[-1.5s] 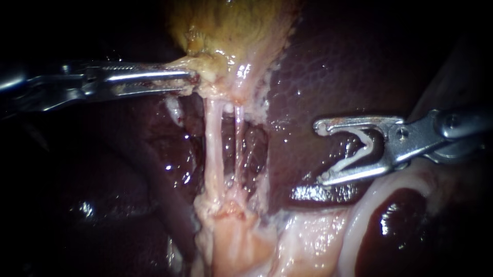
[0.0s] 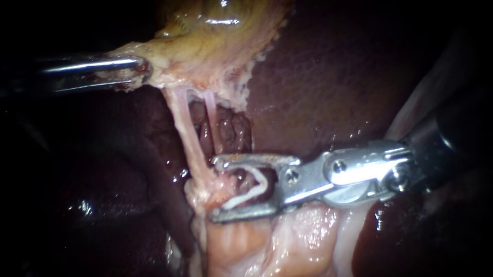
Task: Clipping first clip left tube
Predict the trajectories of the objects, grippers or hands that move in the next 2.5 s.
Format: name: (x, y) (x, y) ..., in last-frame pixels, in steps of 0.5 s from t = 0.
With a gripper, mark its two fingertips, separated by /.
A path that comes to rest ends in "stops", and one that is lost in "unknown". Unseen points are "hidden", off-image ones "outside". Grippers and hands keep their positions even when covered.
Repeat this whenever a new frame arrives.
white surgical clip: (248, 185) (226, 176) (200, 182) (186, 210) (183, 213) (179, 214)
thick pale tube: (190, 140) (190, 140) (188, 143) (177, 156) stops
left gripper: (146, 63)/(144, 78) (148, 64)/(146, 79) (151, 66)/(149, 81) (149, 70)/(146, 86) stops
right gripper: (215, 162)/(210, 218) (196, 156)/(190, 207) (171, 164)/(165, 213) (155, 192)/(150, 241) (150, 198)/(146, 238) (146, 203)/(143, 223)

